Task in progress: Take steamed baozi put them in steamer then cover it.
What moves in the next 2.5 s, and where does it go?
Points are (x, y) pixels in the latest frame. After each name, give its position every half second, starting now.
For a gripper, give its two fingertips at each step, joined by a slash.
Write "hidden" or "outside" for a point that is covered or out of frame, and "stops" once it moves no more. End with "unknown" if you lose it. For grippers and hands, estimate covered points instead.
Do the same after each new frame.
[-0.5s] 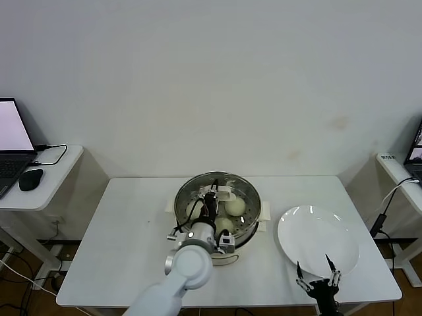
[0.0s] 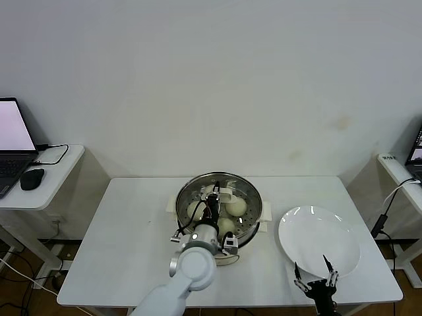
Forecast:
robot's left gripper: (222, 183)/(222, 184) (221, 184)/(221, 185) (216, 181)/(217, 192) (191, 182)/(204, 201) (129, 209)/(160, 219) (102, 249)/(132, 249)
robot's right gripper: (326, 257)/(299, 263) (323, 257)/(296, 263) (320, 257)/(293, 263) (318, 256)/(291, 263) (316, 260)/(288, 267) (316, 267)/(287, 275)

